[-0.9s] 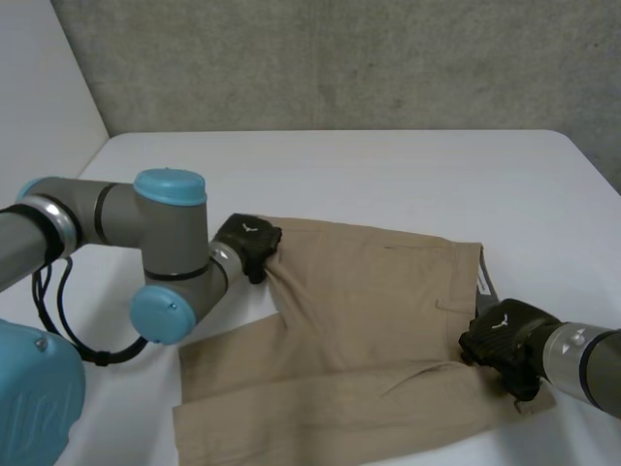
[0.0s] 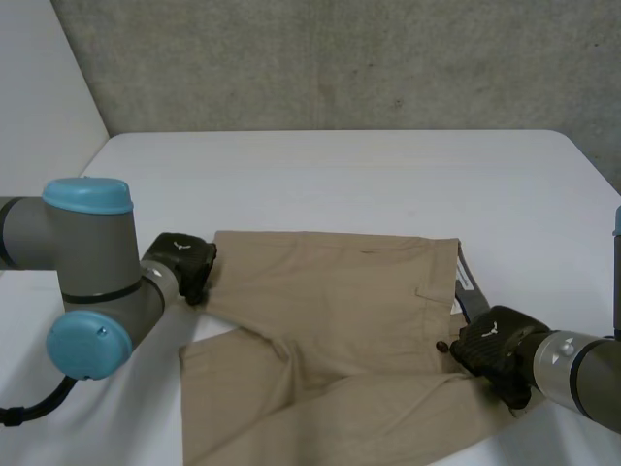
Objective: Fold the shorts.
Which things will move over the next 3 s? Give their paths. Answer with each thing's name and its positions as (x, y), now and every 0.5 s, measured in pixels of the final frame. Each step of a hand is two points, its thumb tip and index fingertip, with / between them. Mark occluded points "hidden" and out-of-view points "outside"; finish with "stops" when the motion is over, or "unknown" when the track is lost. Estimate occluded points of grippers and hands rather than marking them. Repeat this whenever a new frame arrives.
khaki shorts: (338, 353) (333, 348) (332, 332) (342, 311) (337, 278) (336, 272) (334, 272)
left robot hand: (196, 299)/(210, 269) (191, 299)/(213, 241) (207, 424)/(228, 356) (220, 296)/(230, 274) (240, 233)/(251, 184) (223, 227)/(230, 141) (220, 273)/(223, 182)
right robot hand: (511, 401)/(458, 358) (483, 360)/(440, 317) (484, 329)/(453, 288) (482, 300)/(451, 259) (452, 240)/(432, 190) (466, 256)/(446, 187) (468, 293)/(460, 260)

